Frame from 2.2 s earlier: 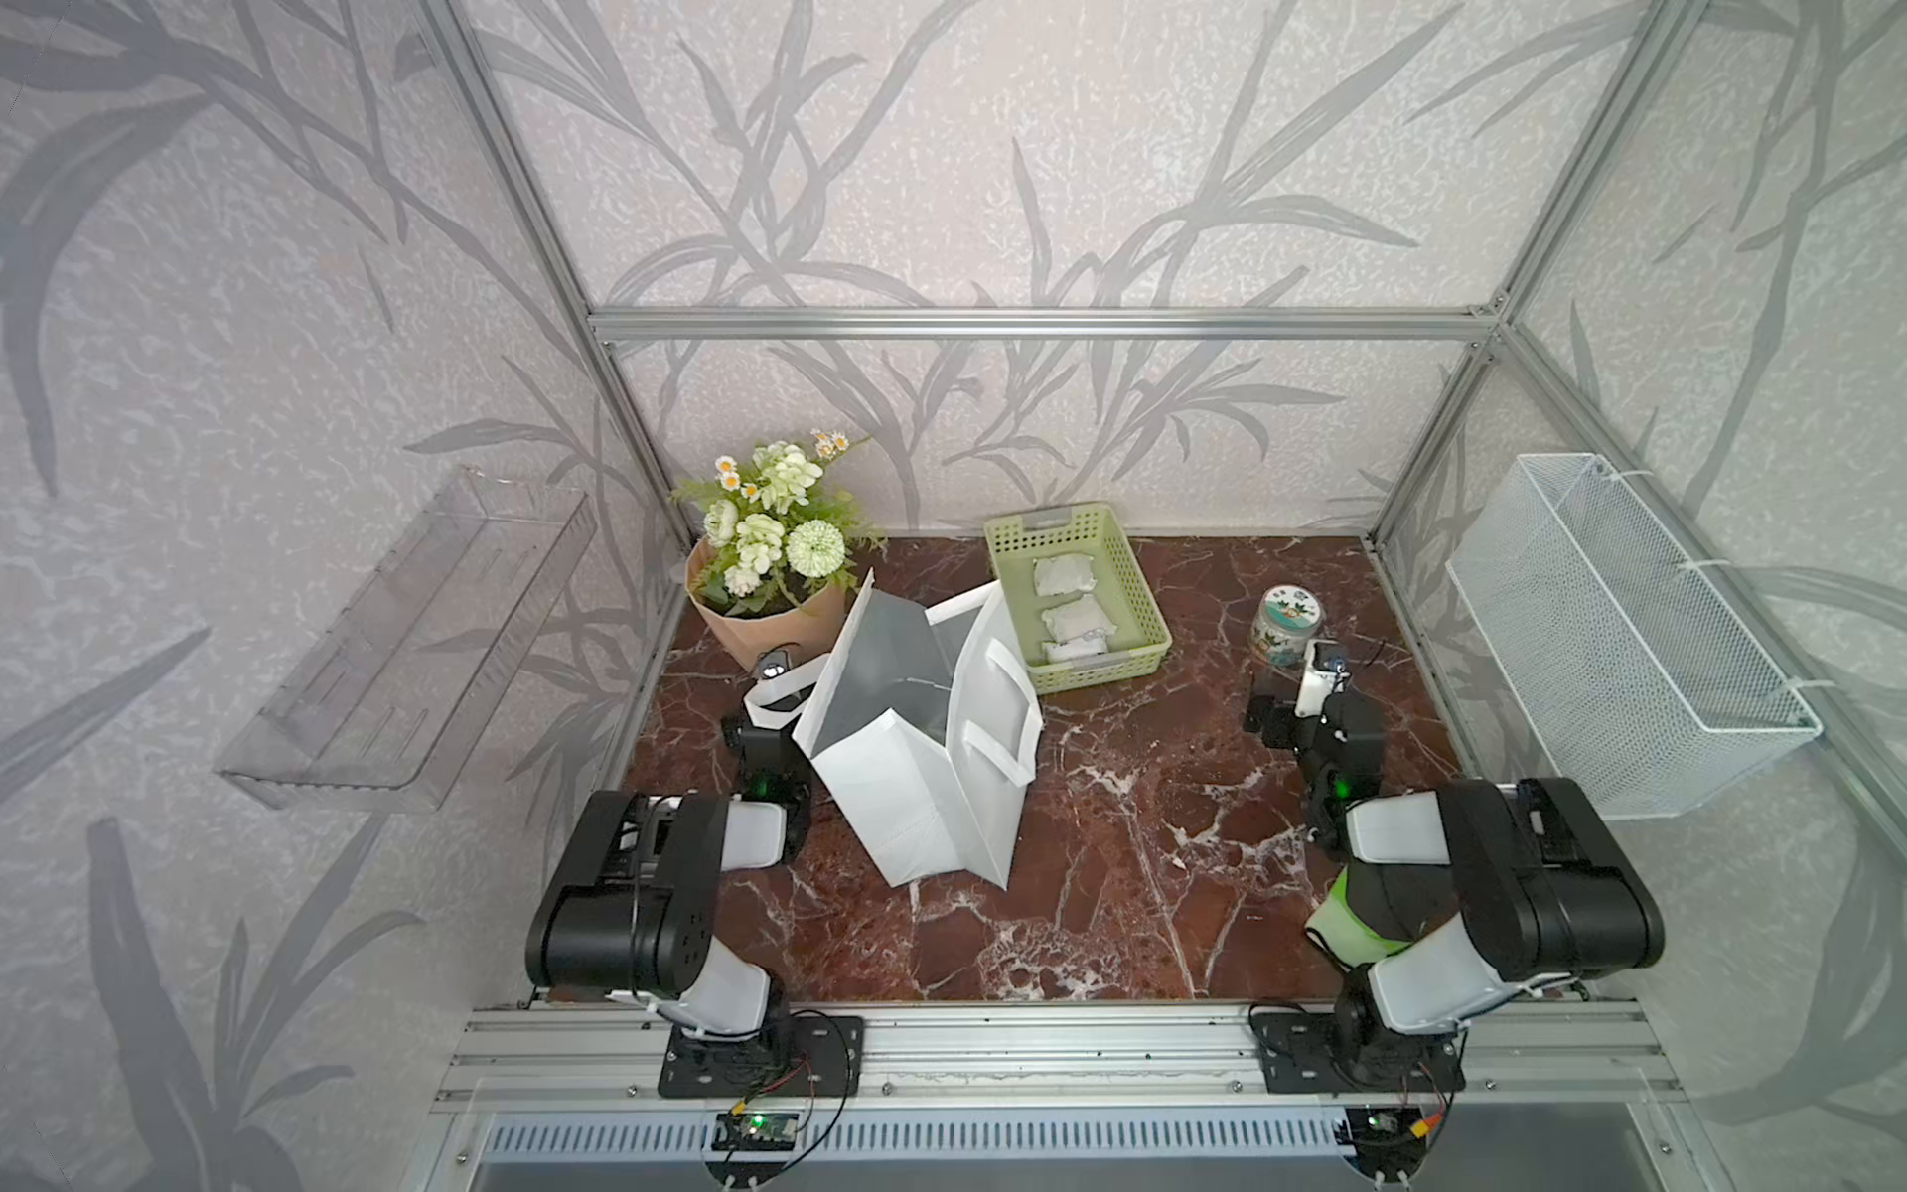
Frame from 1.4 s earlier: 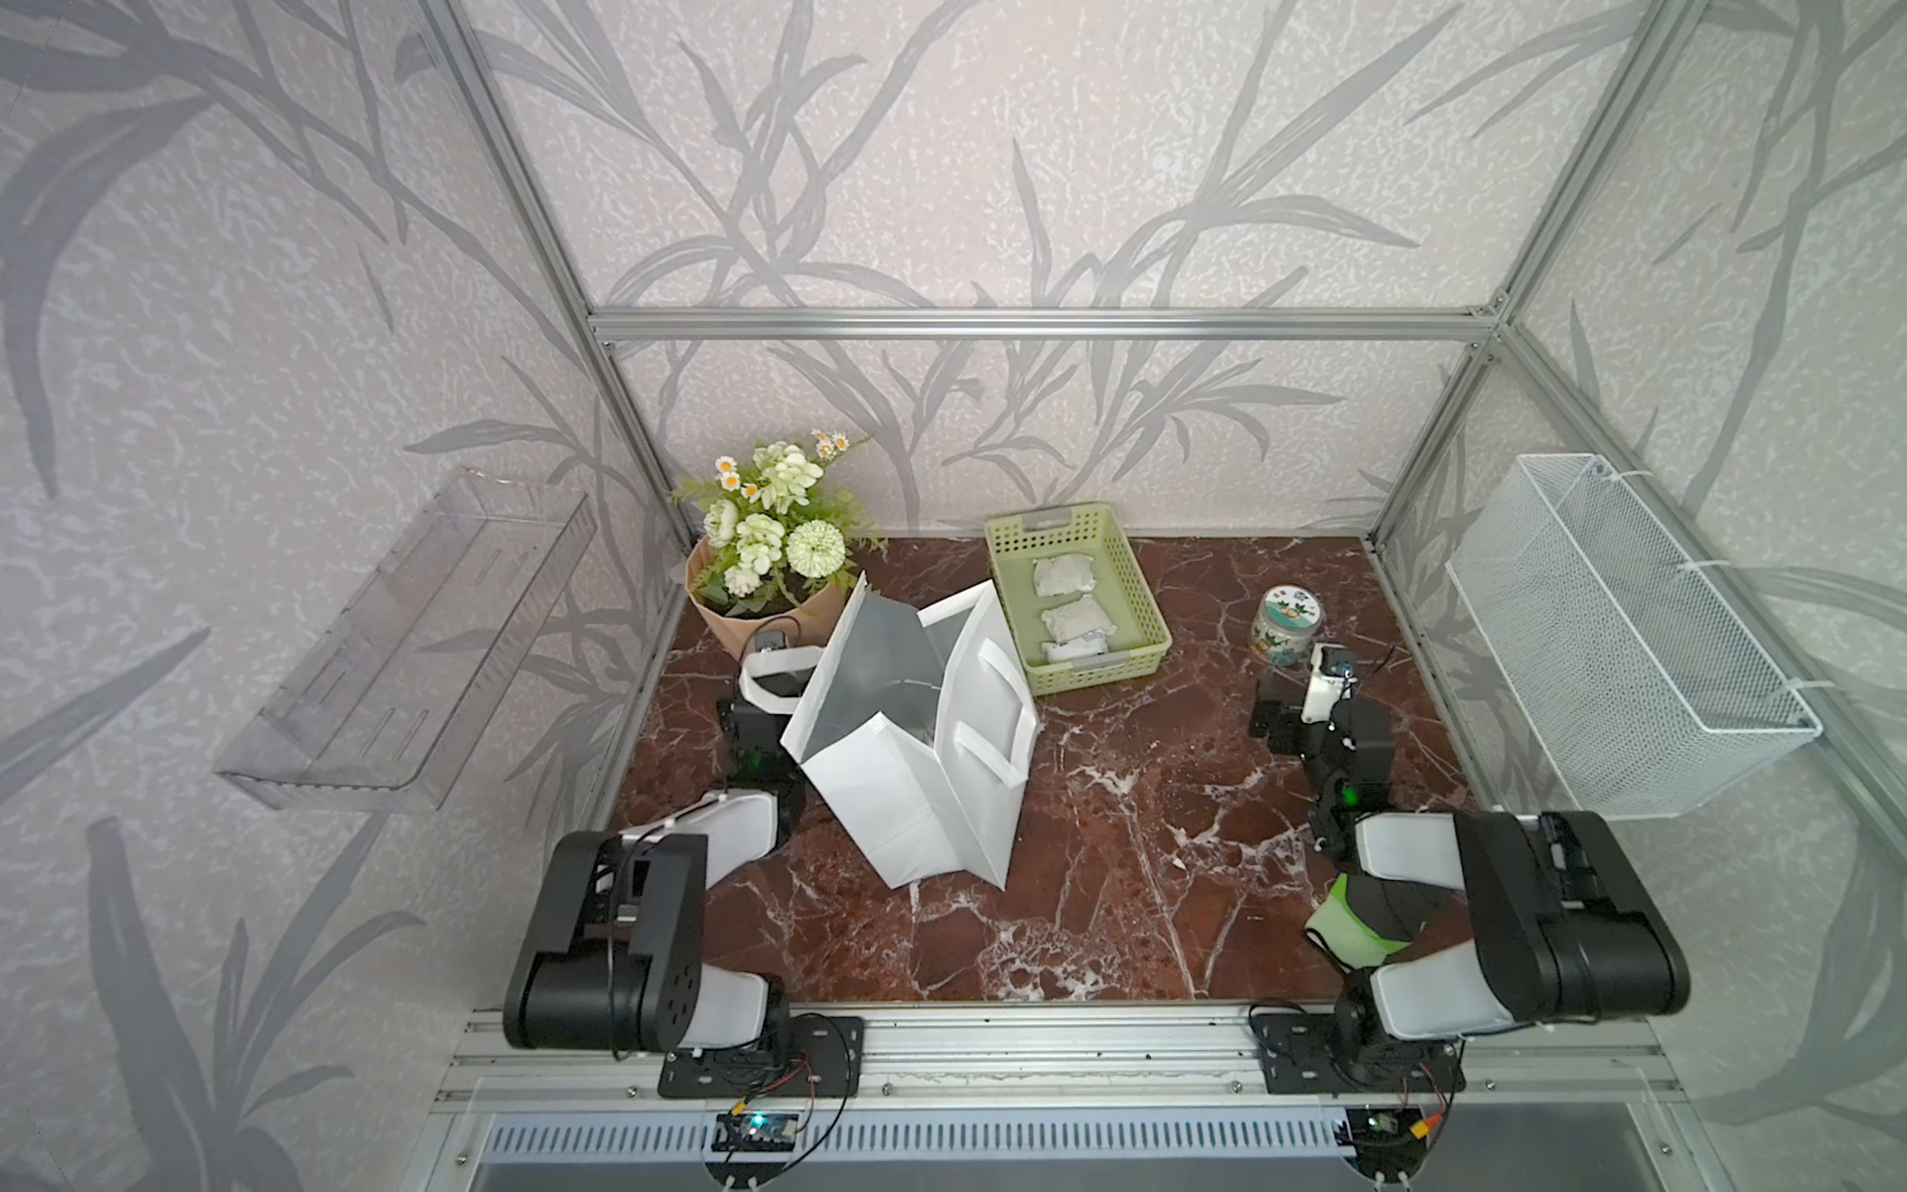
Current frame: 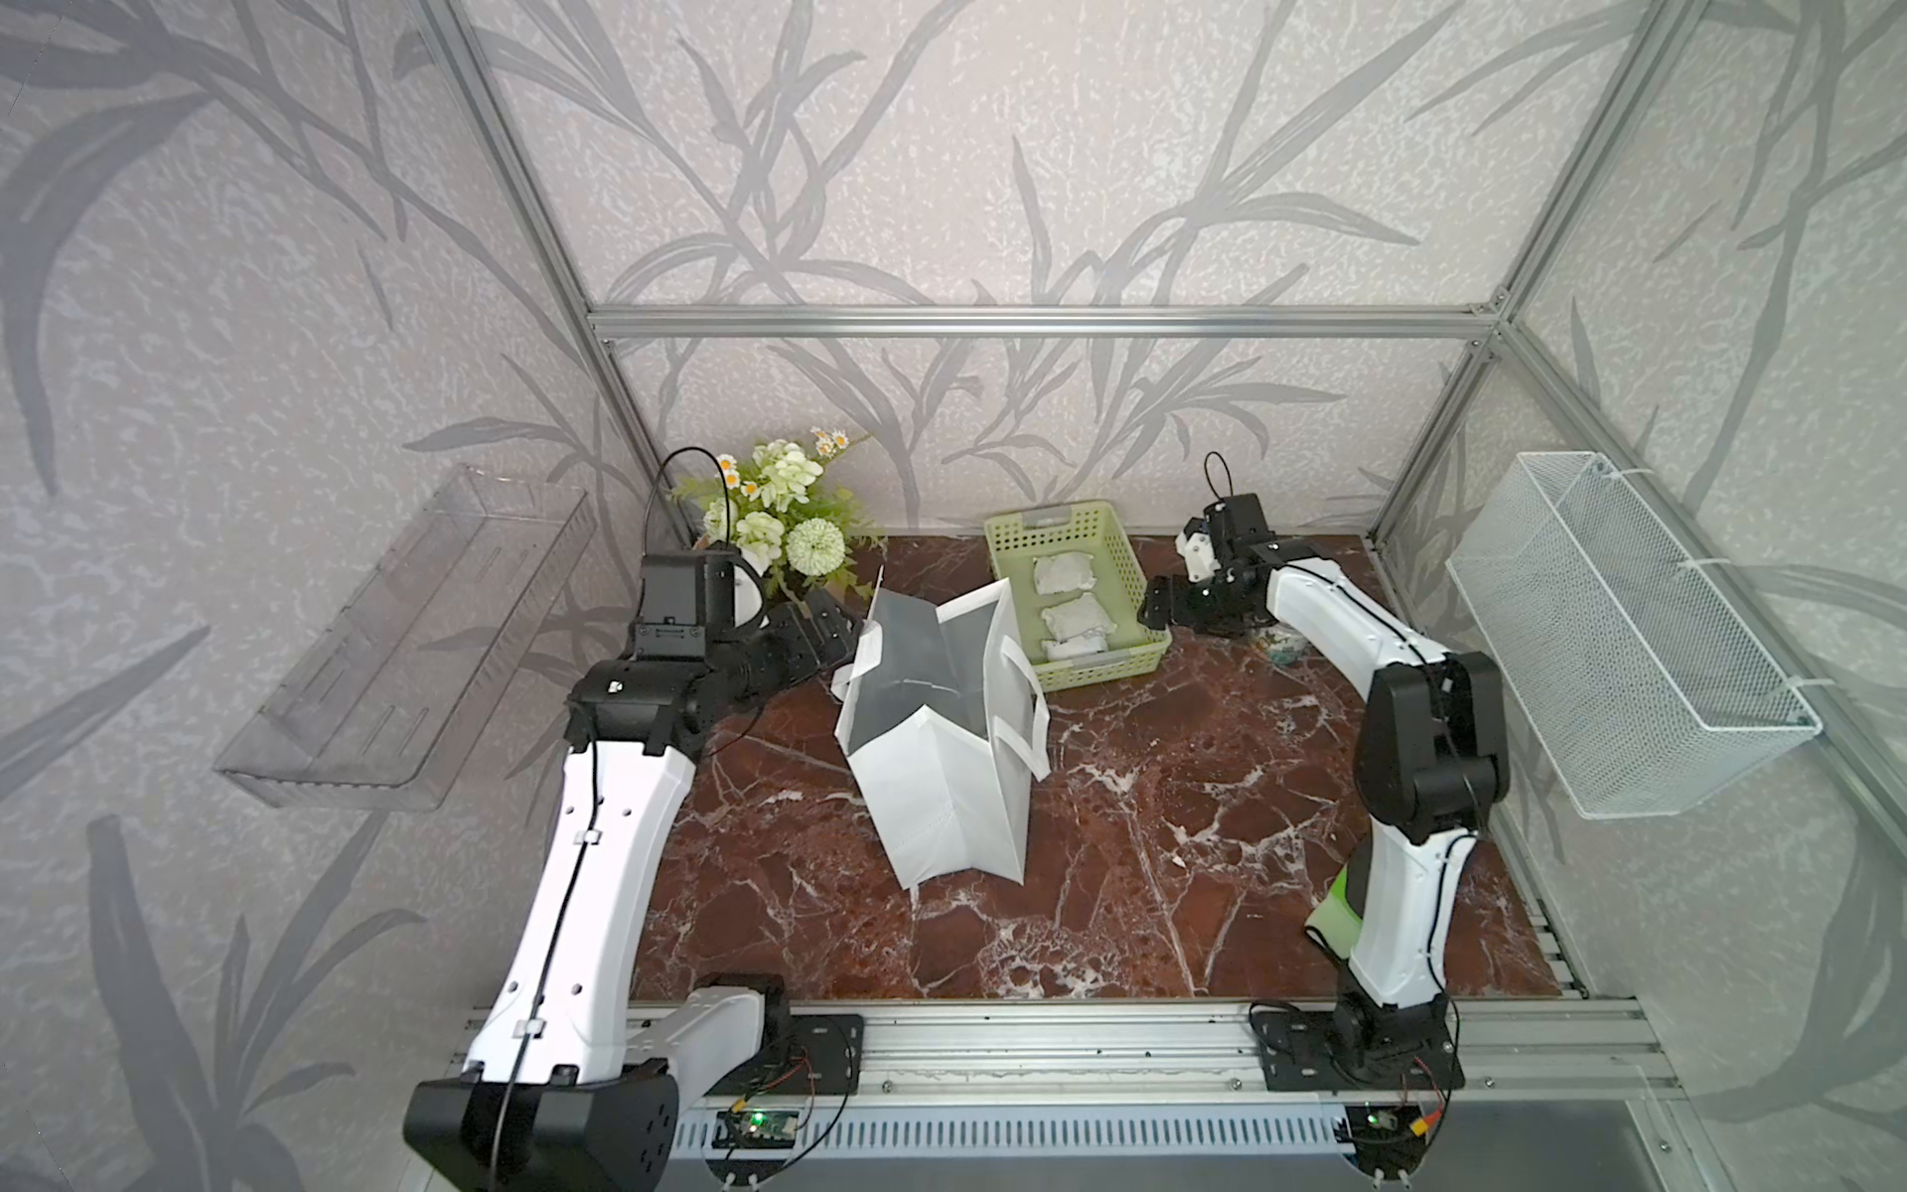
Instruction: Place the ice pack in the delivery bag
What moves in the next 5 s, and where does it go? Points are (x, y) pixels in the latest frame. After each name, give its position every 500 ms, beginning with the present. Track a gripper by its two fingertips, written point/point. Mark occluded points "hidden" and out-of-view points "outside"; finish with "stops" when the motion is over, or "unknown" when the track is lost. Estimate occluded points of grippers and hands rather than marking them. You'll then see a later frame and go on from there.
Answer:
white insulated delivery bag: (942, 733) (943, 733) (941, 734) (933, 736) (924, 734) (948, 725) (980, 715) (980, 715) (980, 715) (985, 715) (1001, 716)
green plastic basket: (1076, 593) (1081, 600) (1109, 634) (1146, 677) (1153, 682) stops
white ice pack: (1076, 617) (1081, 624) (1108, 659) (1142, 704) (1147, 709) (1147, 709) (1147, 709) (1147, 710) (1159, 718) (1191, 714) (1188, 656)
white ice pack: (1064, 575) (1072, 581) (1102, 611) (1136, 649) (1141, 653) (1141, 653) (1141, 653) (1141, 653) (1144, 655) stops
white ice pack: (1079, 647) (1081, 652) (1104, 688) (1136, 737) (1141, 742) stops
robot's left gripper: (790, 665)/(858, 622) (798, 665)/(862, 619) (804, 651)/(866, 607) (808, 646)/(869, 603) (839, 642)/(862, 625) (888, 619)/(889, 618) (913, 610)/(915, 608) (911, 609)/(913, 608) (907, 612)/(908, 611) (910, 615)/(911, 613) (953, 610)/(955, 609)
robot's right gripper: (1138, 618)/(1192, 626) (1145, 635)/(1166, 636) (1187, 682)/(1192, 682) (1237, 751)/(1253, 751) (1227, 675)/(1277, 675) (1156, 685)/(1212, 680) (1136, 720)/(1191, 696) (1140, 735)/(1167, 685) (1132, 739)/(1149, 699) (1155, 736)/(1177, 706) (1169, 648)/(1206, 628)

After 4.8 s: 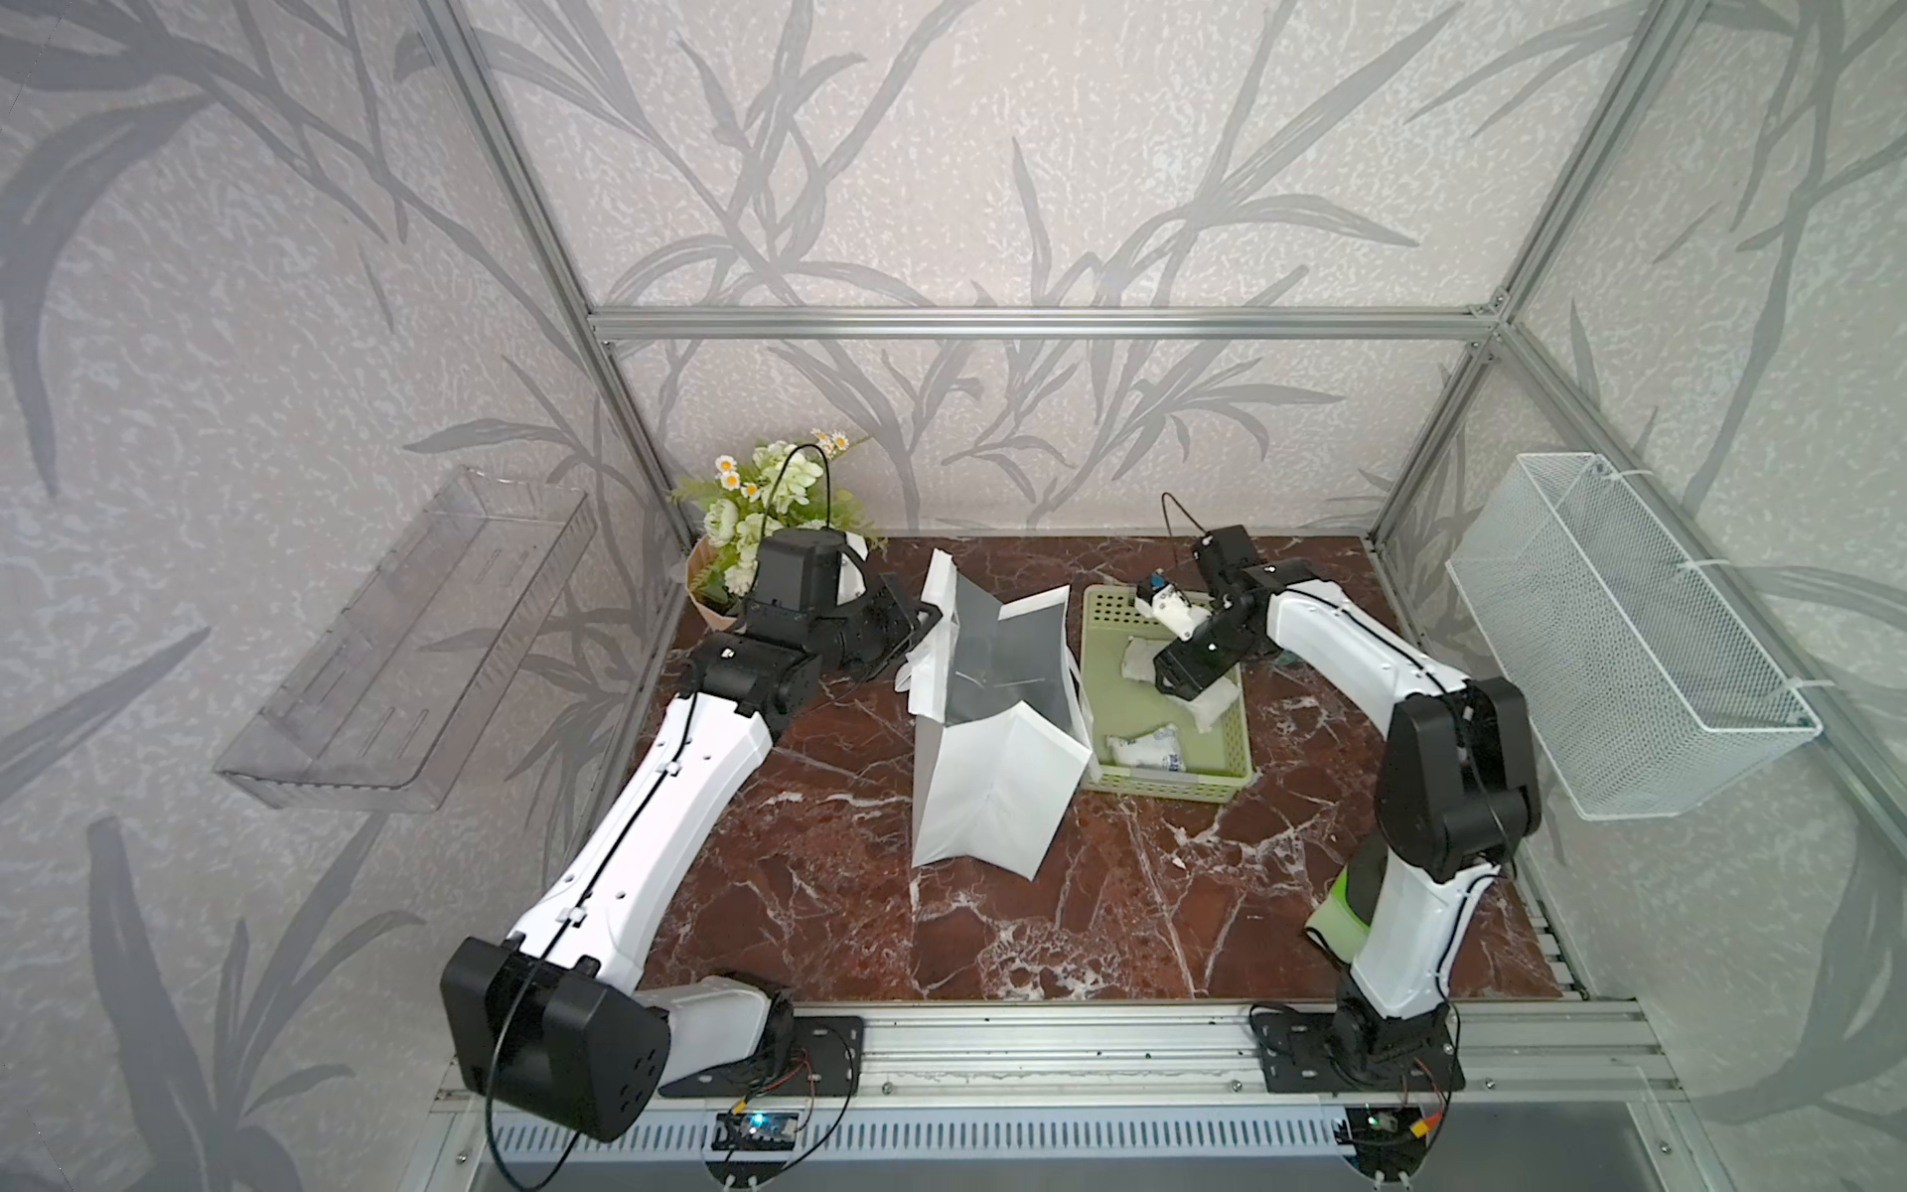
white ice pack: (1207, 694) (1150, 578) (1043, 659) hidden hidden hidden hidden hidden hidden hidden hidden
white ice pack: (1156, 662) (1156, 662) (1156, 662) (1156, 662) (1156, 662) (1158, 670) (1151, 669) (1065, 619) (1010, 661) (1000, 708) (1003, 707)
robot's left gripper: (937, 616)/(939, 614) (976, 596)/(978, 595) (980, 592)/(981, 591) (961, 601)/(963, 600) (948, 602)/(950, 601) stops
robot's right gripper: (1161, 687)/(1193, 662) (1121, 561)/(1160, 544) (1010, 590)/(1059, 563) (1143, 590)/(1213, 571) (1143, 687)/(1184, 645) (1136, 692)/(1164, 655) (1149, 695)/(1178, 672) (1078, 592)/(1116, 560) (1002, 641)/(1058, 588) (1175, 673)/(1239, 633) (1162, 765)/(1203, 723)

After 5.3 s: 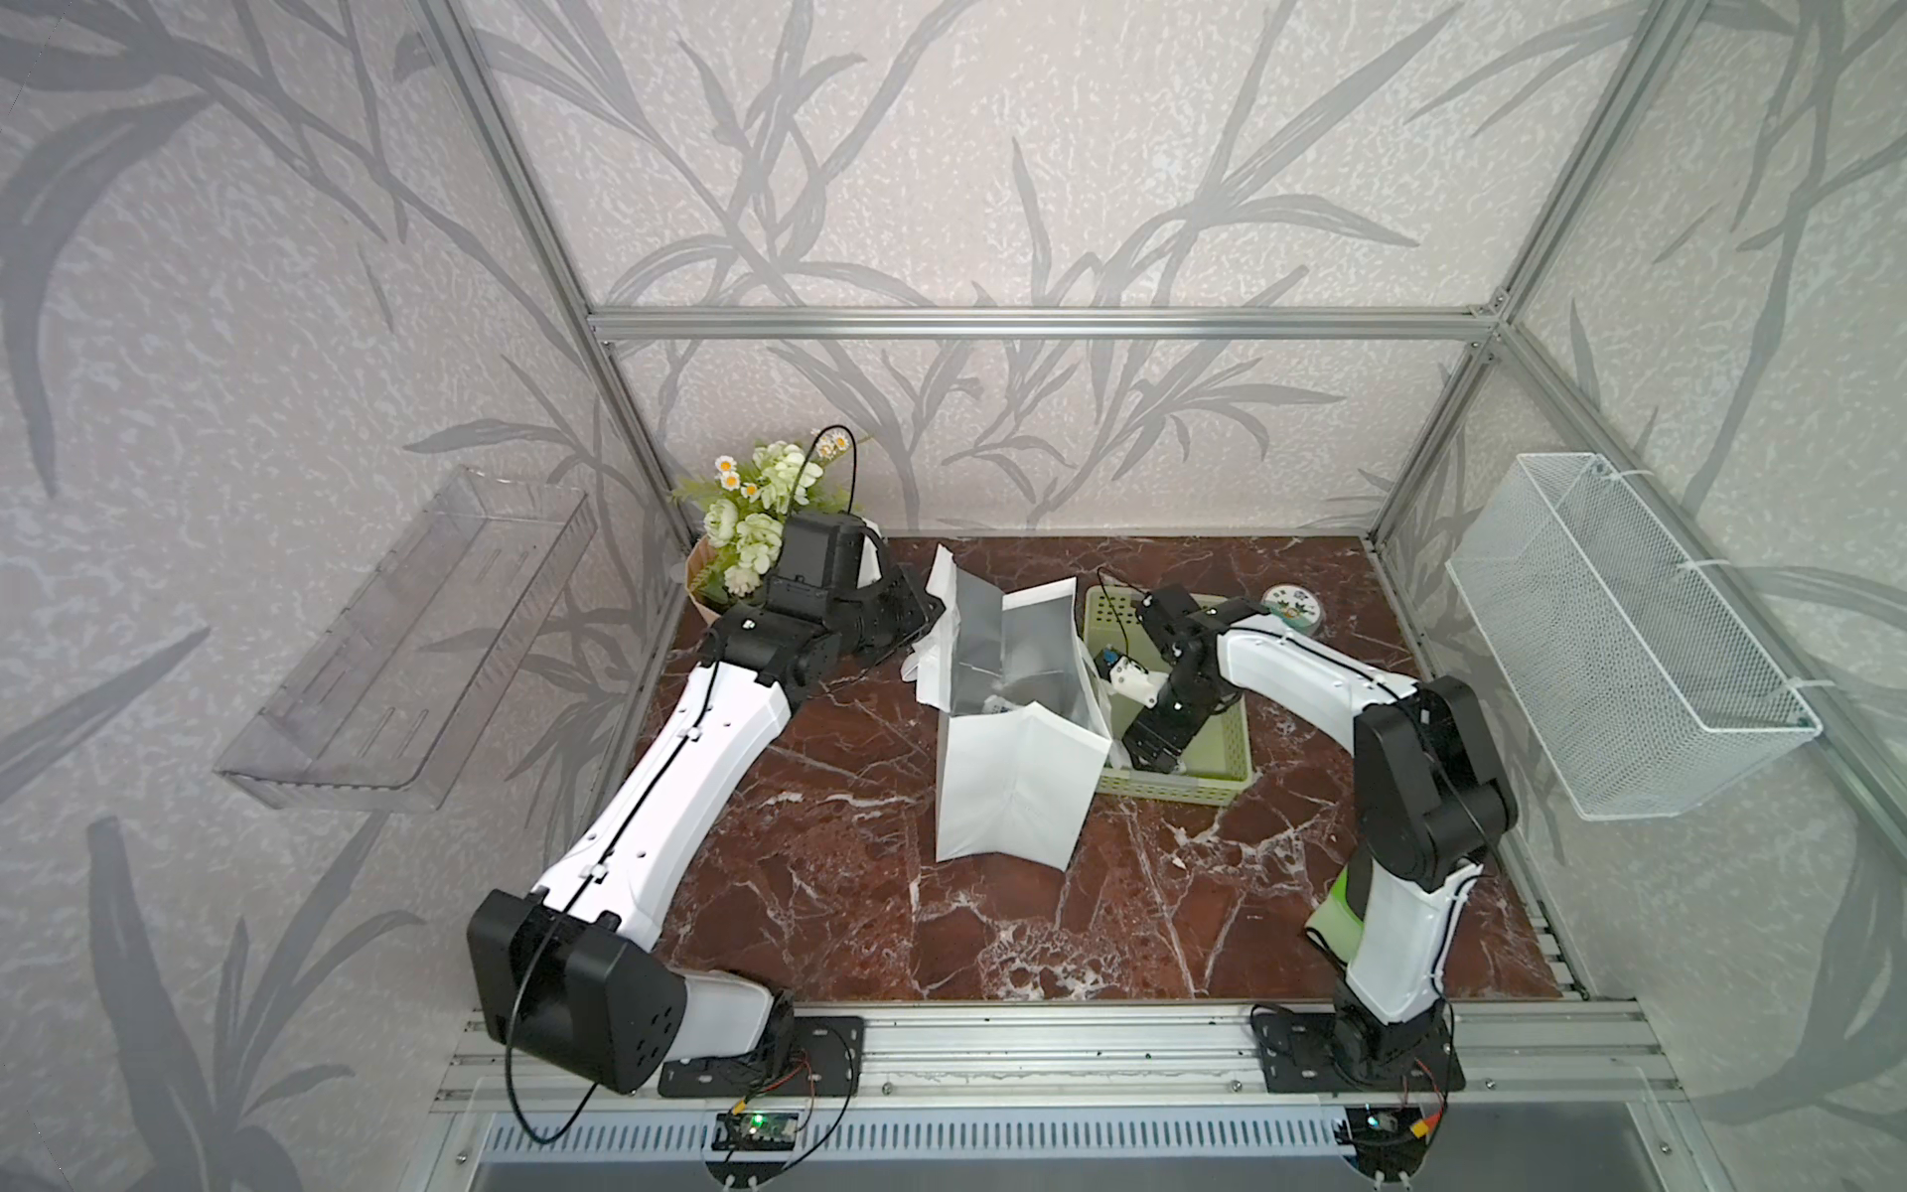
white ice pack: (1141, 751) (1134, 753) (1171, 732) (1180, 579) (1051, 589) (1027, 672) (1031, 715) stops
robot's left gripper: (940, 608)/(942, 607) (938, 609)/(940, 607) (939, 609)/(941, 608) (997, 577)/(998, 576) (1017, 566)/(1019, 565) (954, 568)/(977, 553) (857, 575)/(916, 556) (904, 613)/(966, 618) (935, 608)/(972, 614) (957, 630)/(965, 631) (956, 630)/(976, 632)
robot's right gripper: (1139, 770)/(1171, 726) (1136, 779)/(1166, 736) (1144, 753)/(1170, 730) (1173, 596)/(1211, 576) (1028, 615)/(1060, 586) (1074, 589)/(1140, 542) (1084, 622)/(1148, 580) (1086, 609)/(1151, 570) (1109, 611)/(1178, 570) (1108, 608)/(1175, 564) (1097, 623)/(1155, 569)

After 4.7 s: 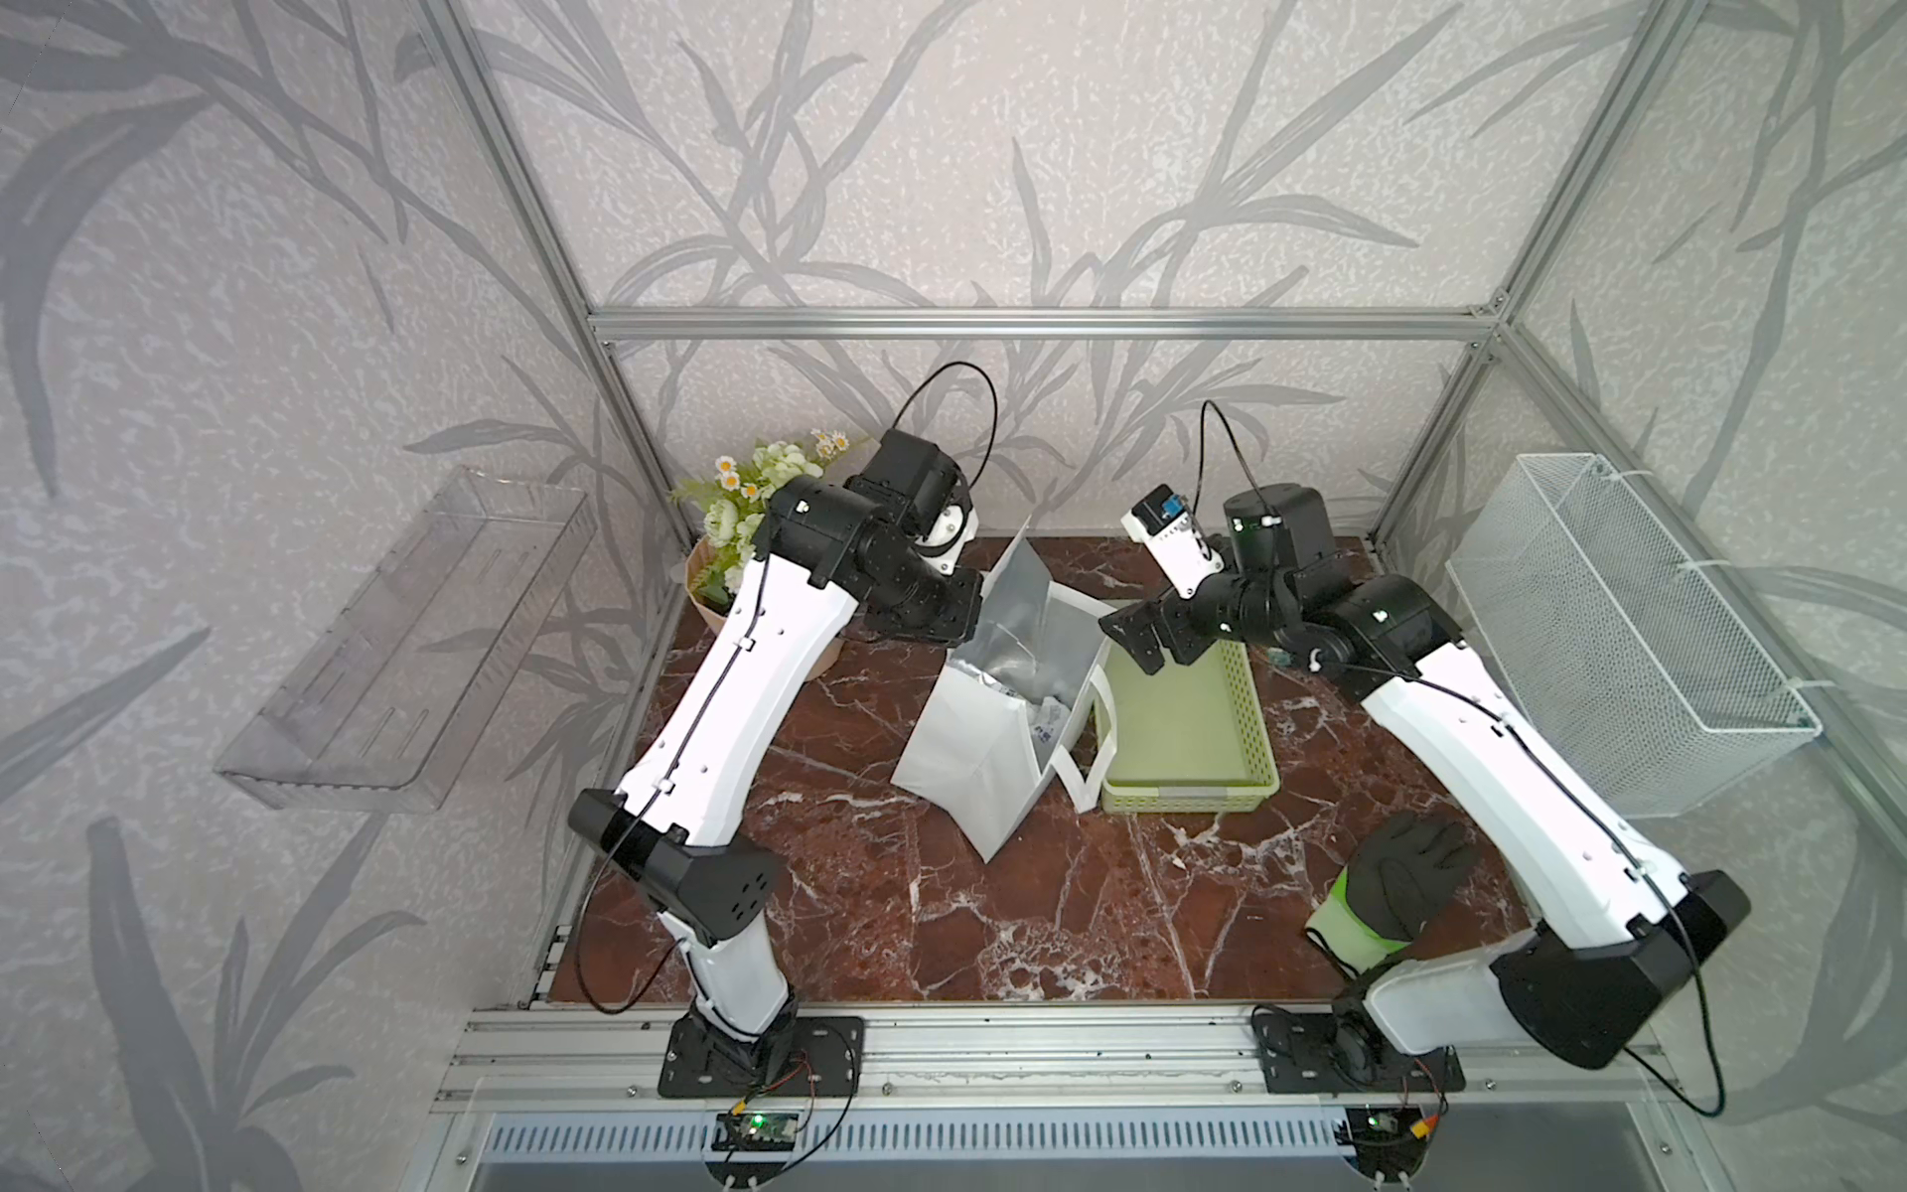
robot's right gripper: (1103, 623)/(1164, 572) (1087, 640)/(1141, 579) (1043, 683)/(1080, 604) (993, 676)/(1007, 625) (971, 677)/(978, 643) (976, 663)/(980, 645) (971, 662)/(974, 649) stops

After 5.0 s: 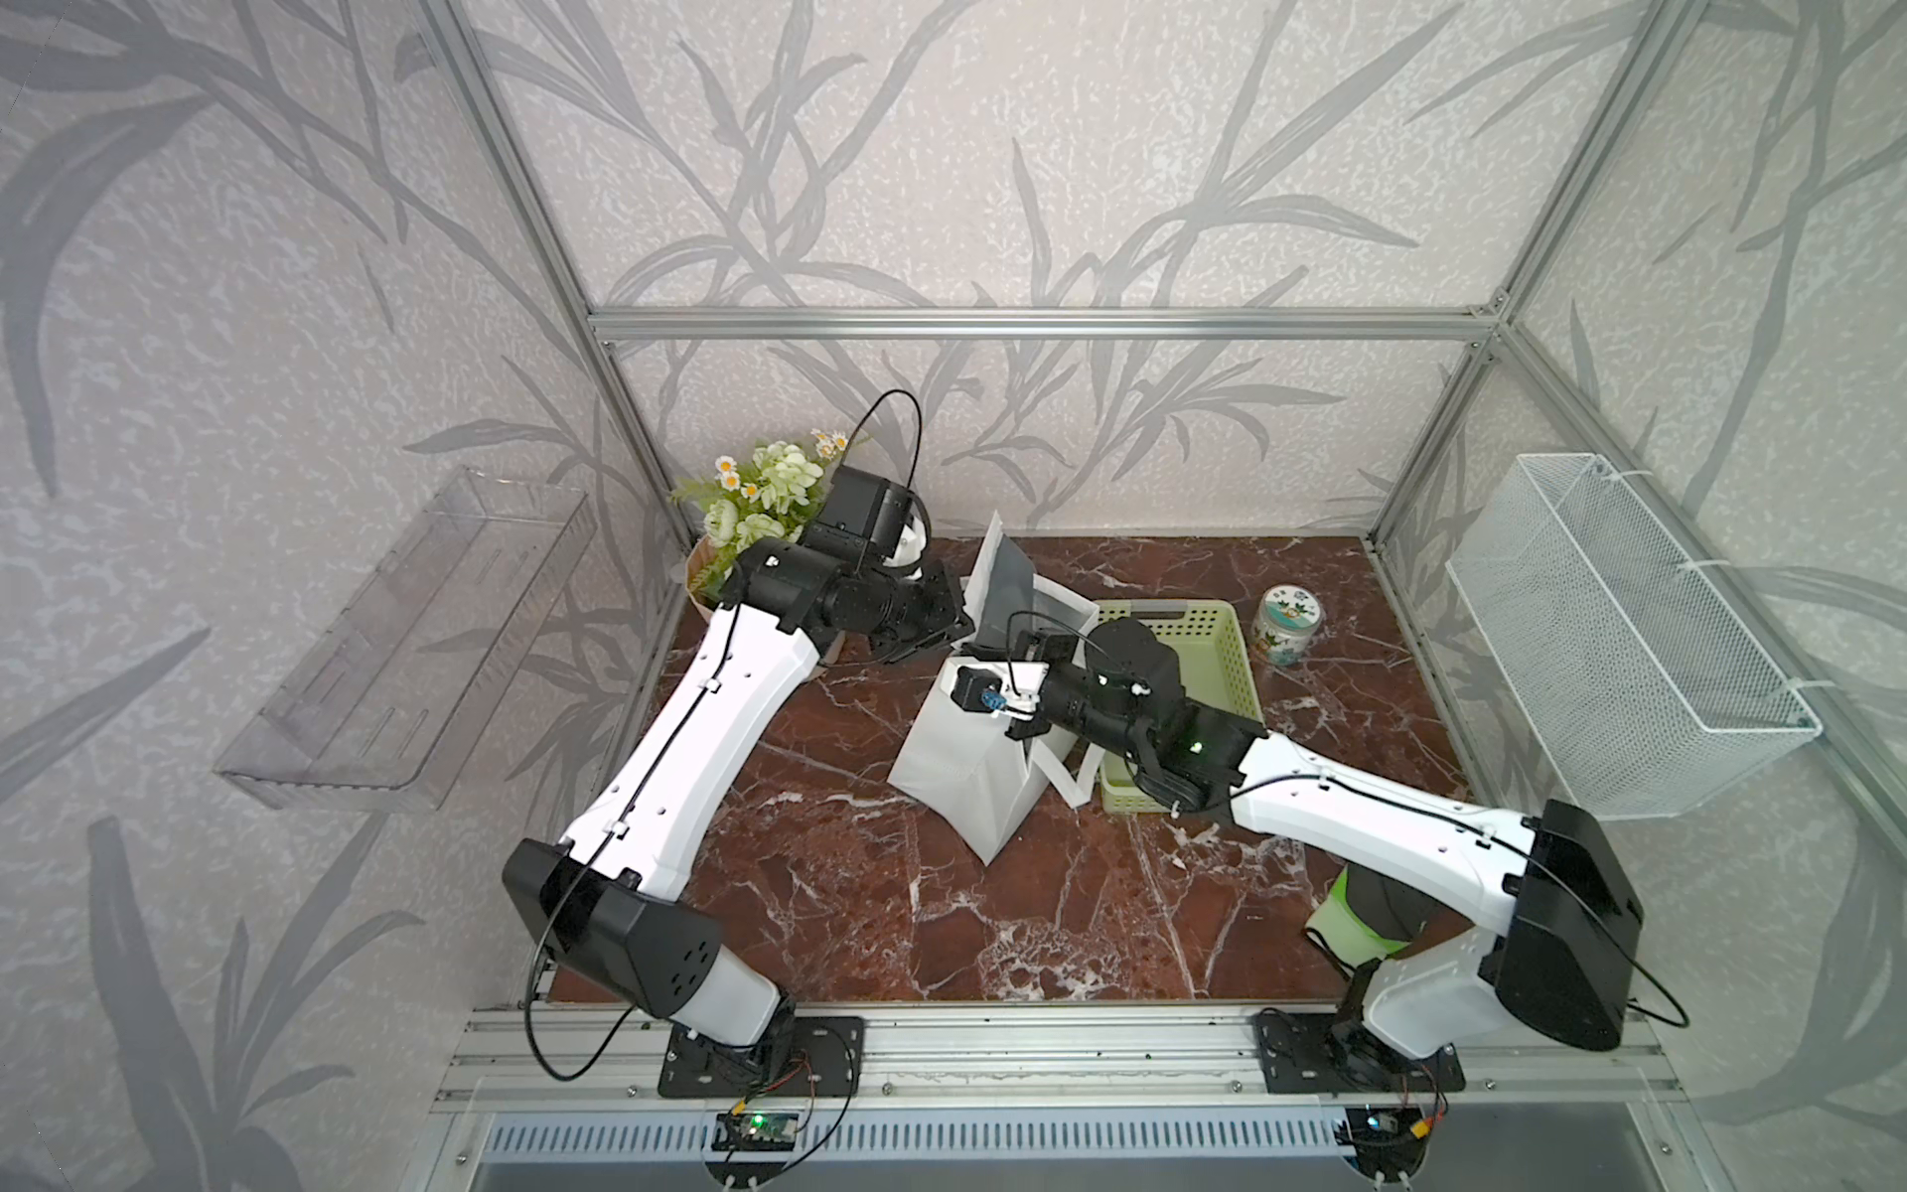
white adhesive backing strip: (986, 584) (986, 584) (986, 584) (986, 584) (986, 584) (986, 584) (991, 583) (1001, 582) (1017, 561) (1071, 538) (1207, 533)
robot's left gripper: (971, 629)/(973, 628) (973, 626)/(975, 625) (972, 626)/(974, 625) (972, 626)/(974, 626) (973, 625)/(975, 624) (973, 625)/(975, 624) (955, 624)/(977, 613) (854, 612)/(911, 586) (904, 641)/(958, 634) (946, 621)/(987, 629) (915, 611)/(961, 621)
robot's right gripper: (964, 650)/(965, 647) (974, 647)/(975, 643) (974, 653)/(977, 642) (969, 661)/(974, 645) (973, 650)/(976, 639) (974, 647)/(976, 640) (978, 641)/(978, 640) (998, 618)/(999, 616) (1050, 556)/(1051, 555) (1102, 503)/(1104, 502) (1263, 457)/(1265, 456)

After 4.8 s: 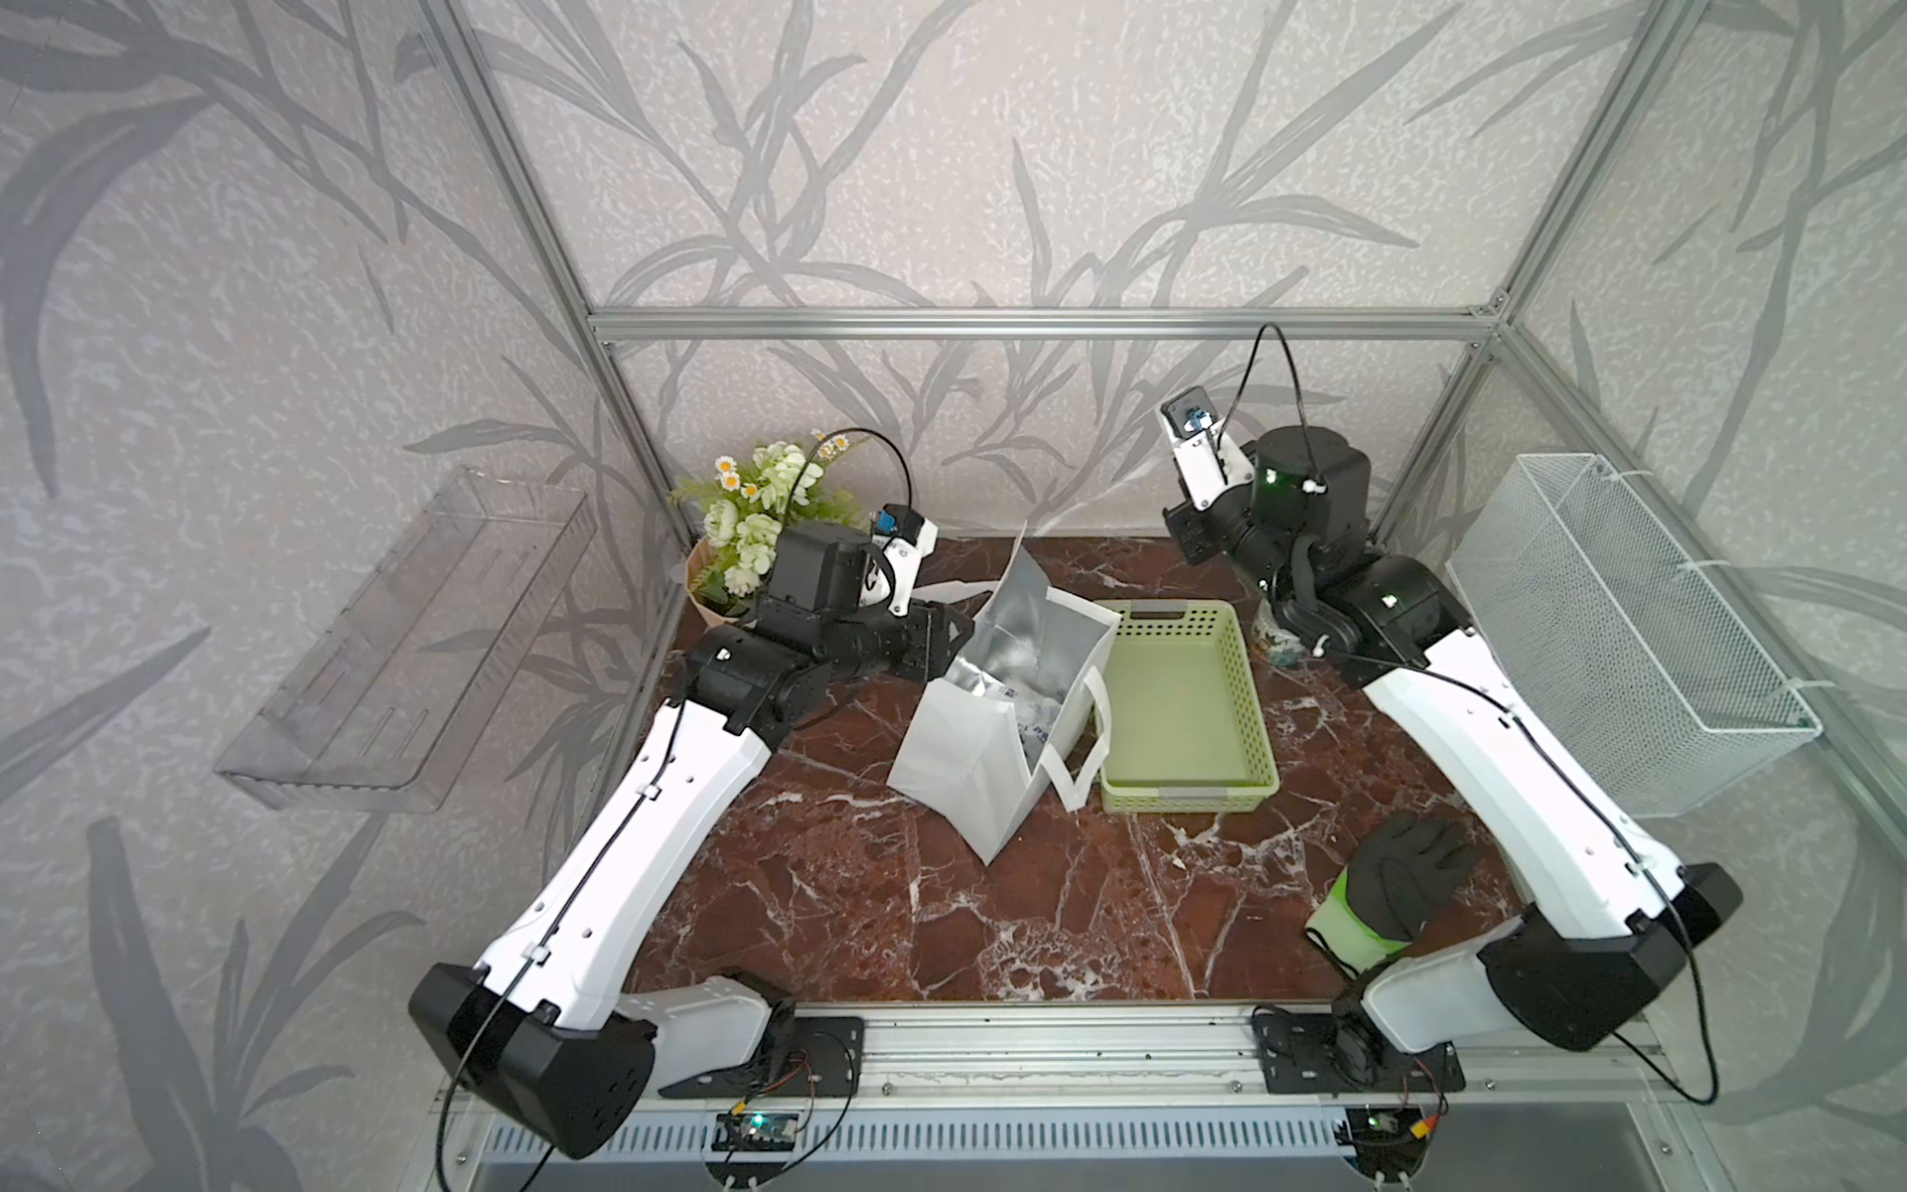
white insulated delivery bag: (1001, 703) (1001, 703) (1001, 703) (1001, 703) (1001, 703) (1001, 703) (998, 703) (992, 706) (1000, 738) stops
white adhesive backing strip: (1144, 527) (1302, 542) (1314, 654) (1326, 736) stops
robot's left gripper: (937, 620)/(972, 627) (875, 591)/(949, 605) (840, 564)/(927, 578) (828, 581)/(917, 595) (837, 668)/(918, 696) (894, 691)/(959, 740) (929, 687)/(945, 701) (912, 680)/(913, 681) (905, 690)/(913, 698) (892, 709)/(934, 751) (903, 720)/(943, 762)
robot's right gripper: (1183, 460)/(1185, 459) (1380, 527)/(1382, 527) (1396, 688)/(1398, 688) (1304, 704)/(1353, 696) (1217, 632)/(1279, 591) (1117, 638)/(1138, 581) (1084, 636)/(1089, 606) (1088, 656)/(1088, 654) stops

